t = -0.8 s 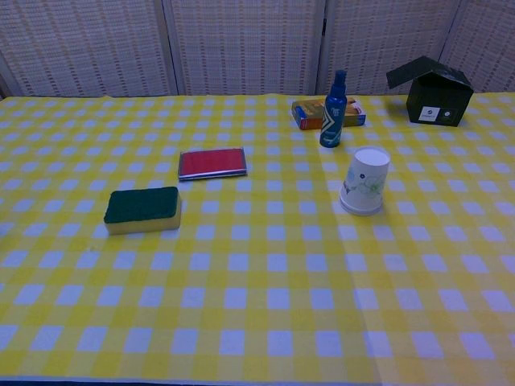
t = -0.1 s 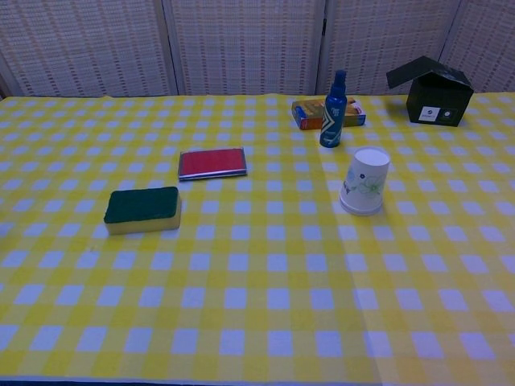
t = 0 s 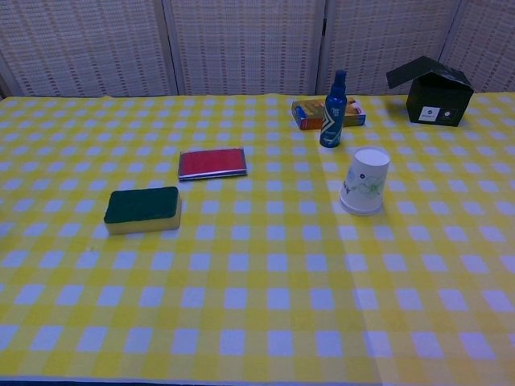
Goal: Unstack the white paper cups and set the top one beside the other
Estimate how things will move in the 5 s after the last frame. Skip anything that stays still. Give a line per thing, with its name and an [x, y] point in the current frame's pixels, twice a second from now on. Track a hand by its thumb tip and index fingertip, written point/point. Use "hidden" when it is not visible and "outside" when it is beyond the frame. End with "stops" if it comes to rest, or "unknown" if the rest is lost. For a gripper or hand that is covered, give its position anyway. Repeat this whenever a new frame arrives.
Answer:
white floral paper cup: [365, 180] [365, 180] [365, 180] [365, 180] [365, 180] [364, 179] [359, 172] [352, 139] [327, 123] [301, 157] [285, 185]
white floral paper cup: [364, 184] [364, 184] [364, 184] [364, 184] [364, 184] [363, 184] [356, 183] [352, 184] stops
five-fingered robot hand: outside [513, 157]/[463, 109] [417, 161]/[381, 117] [395, 169]/[364, 129] [383, 172]/[357, 140] [376, 171]/[356, 147] [371, 162]/[355, 141] [368, 128]/[350, 104] [342, 110]/[323, 86] [310, 145]/[295, 123] [290, 175]/[275, 149]

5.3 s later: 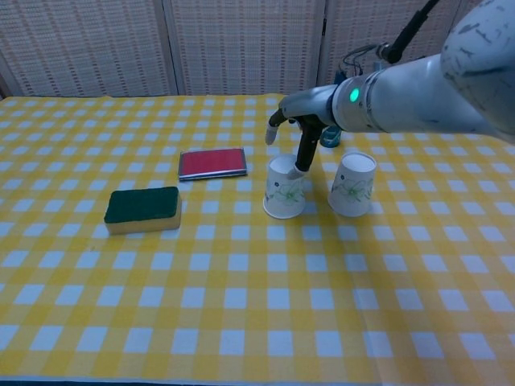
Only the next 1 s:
five-fingered robot hand: [289, 177]/[269, 143] [337, 152]/[298, 85] outside

